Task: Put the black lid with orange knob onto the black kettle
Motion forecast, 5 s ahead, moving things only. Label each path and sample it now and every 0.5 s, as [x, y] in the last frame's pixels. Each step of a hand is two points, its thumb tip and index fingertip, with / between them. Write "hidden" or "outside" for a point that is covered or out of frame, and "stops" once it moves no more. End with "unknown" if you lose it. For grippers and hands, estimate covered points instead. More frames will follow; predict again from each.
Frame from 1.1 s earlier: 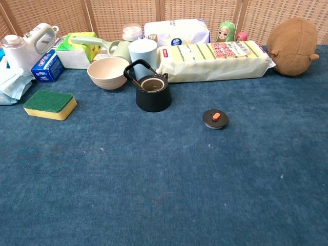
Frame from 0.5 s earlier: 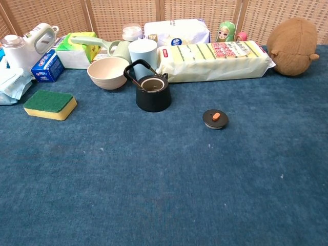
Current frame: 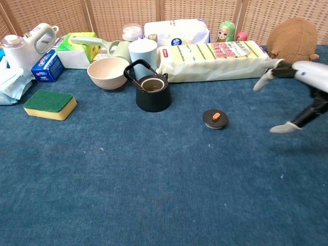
black lid with orange knob: [215, 119] [215, 119] [215, 119] [215, 119] [215, 119] [212, 119] [202, 109] [184, 81] [174, 73] [162, 76] [157, 78]
silver robot hand: [271, 130]/[255, 90] [243, 130]/[233, 96] [228, 133]/[221, 102] [221, 131]/[215, 104] [220, 129]/[216, 106] [215, 130]/[213, 108] [206, 119]/[202, 97] [187, 92]/[183, 70] [176, 83]/[175, 62] [163, 85]/[163, 66] [158, 86]/[160, 69]

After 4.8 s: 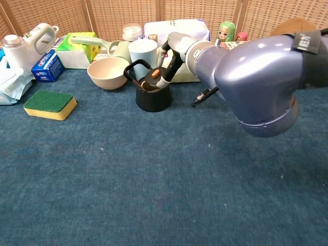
black lid with orange knob: [157, 77] [158, 79] [157, 80] [153, 81] [153, 83] stops
silver robot hand: [158, 86]/[159, 67] [159, 88]/[161, 71] [157, 88]/[160, 72] [153, 89]/[157, 72] [150, 89]/[155, 57] [155, 78]/[161, 38] [157, 80]/[162, 40] [160, 83]/[165, 45] [154, 77]/[158, 37] [190, 54]/[197, 16] [291, 40]/[301, 2]

